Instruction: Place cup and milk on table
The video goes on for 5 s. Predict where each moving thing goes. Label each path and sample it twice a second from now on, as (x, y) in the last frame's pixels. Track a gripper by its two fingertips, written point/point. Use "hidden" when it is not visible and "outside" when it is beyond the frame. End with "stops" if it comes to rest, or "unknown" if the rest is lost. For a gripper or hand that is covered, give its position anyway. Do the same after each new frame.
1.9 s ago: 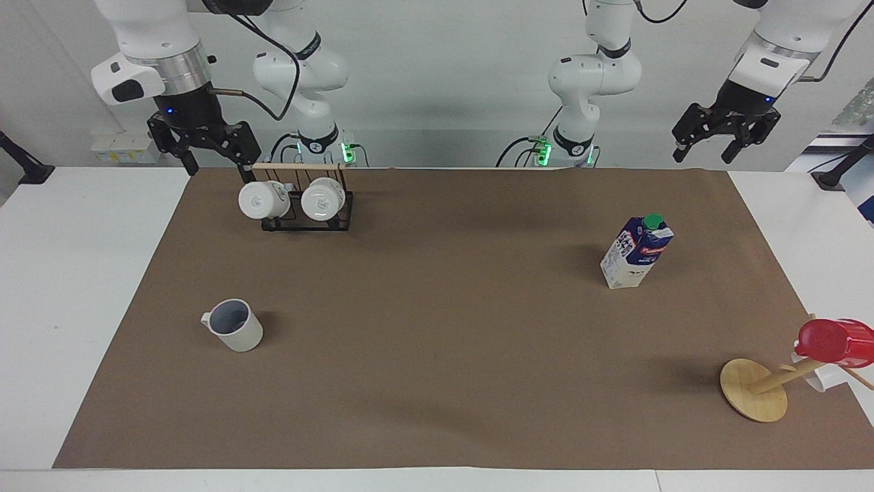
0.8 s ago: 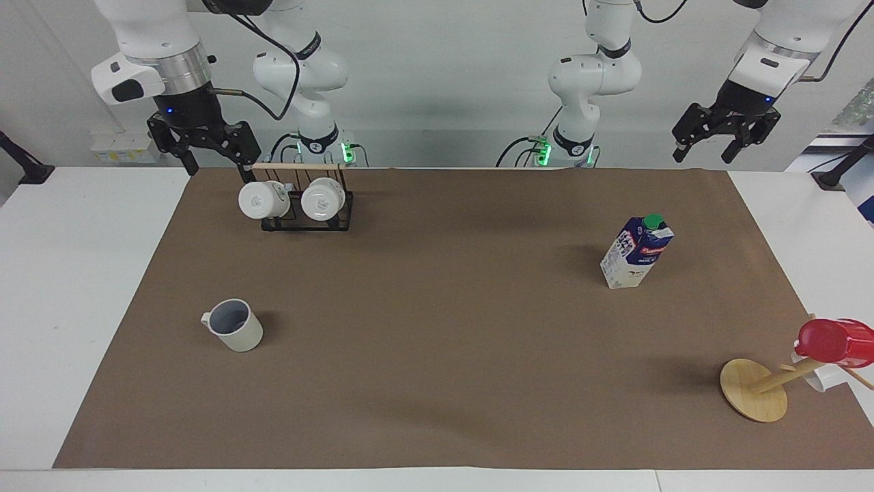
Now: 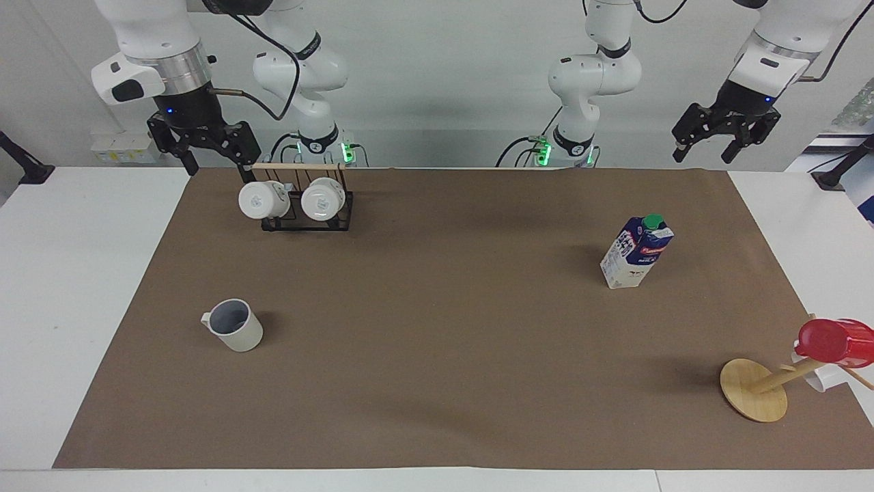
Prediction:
robot's right gripper: (195, 172)/(246, 179) (195, 172)/(246, 179) (195, 173)/(246, 179) (194, 173)/(246, 179) (191, 184)/(244, 188) (197, 223)/(250, 227) (224, 281)/(272, 284) (249, 313)/(294, 314) (236, 324)/(280, 324) (234, 322)/(276, 322) (242, 322)/(271, 323)

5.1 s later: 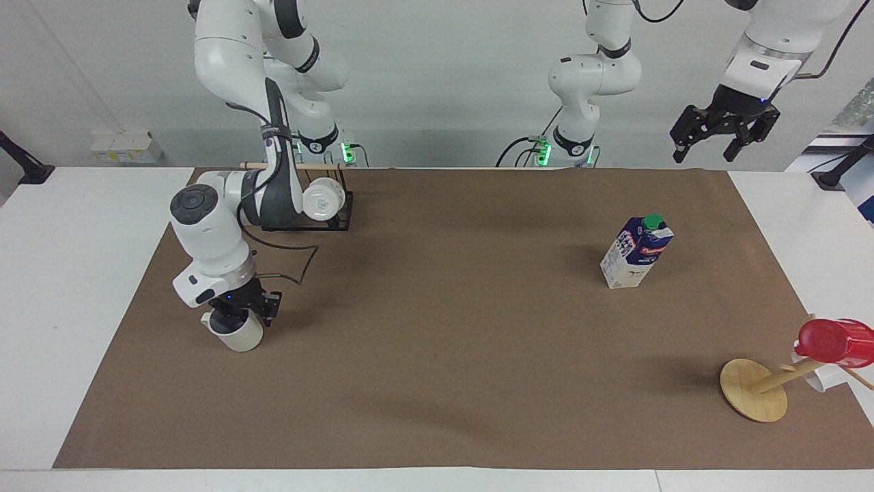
white mug: (235, 327) (244, 327) (282, 319) (356, 293) (426, 277) (452, 278) stops
blue and white milk carton: (635, 253) (635, 253) (635, 253) (635, 253) (635, 253) (635, 253) (635, 253) (635, 253) (633, 254) (604, 253) (556, 251)
robot's left gripper: (680, 159)/(727, 158) (680, 159)/(727, 158) (680, 159)/(727, 157) (670, 174)/(715, 172) (646, 221)/(687, 219) (634, 231)/(674, 230) (633, 238)/(670, 237) (637, 240)/(663, 239) (639, 240)/(660, 239) (612, 236)/(633, 234) (554, 231)/(574, 230)
robot's right gripper: (247, 323)/(267, 324) (260, 325)/(262, 325) (299, 316)/(300, 317) (378, 290)/(380, 290) (447, 279)/(448, 279) (469, 281)/(470, 282) (473, 286)/(475, 286) (460, 280)/(490, 287) (425, 262)/(466, 273) (311, 243)/(353, 255) (232, 190)/(279, 200)

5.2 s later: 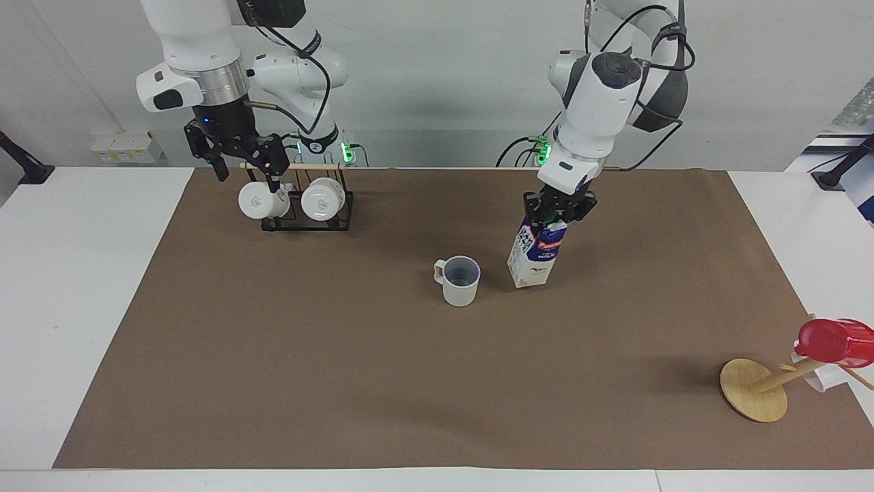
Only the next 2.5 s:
blue and white milk carton: (537, 250) (515, 265) stops
robot's left gripper: (535, 234)/(555, 233) (510, 256)/(529, 254) (502, 252)/(542, 250) (539, 208)/(583, 206) (629, 167)/(674, 168) (641, 158)/(687, 160)
robot's right gripper: (225, 178)/(272, 189) (214, 170)/(264, 177) (206, 170)/(256, 177) stops

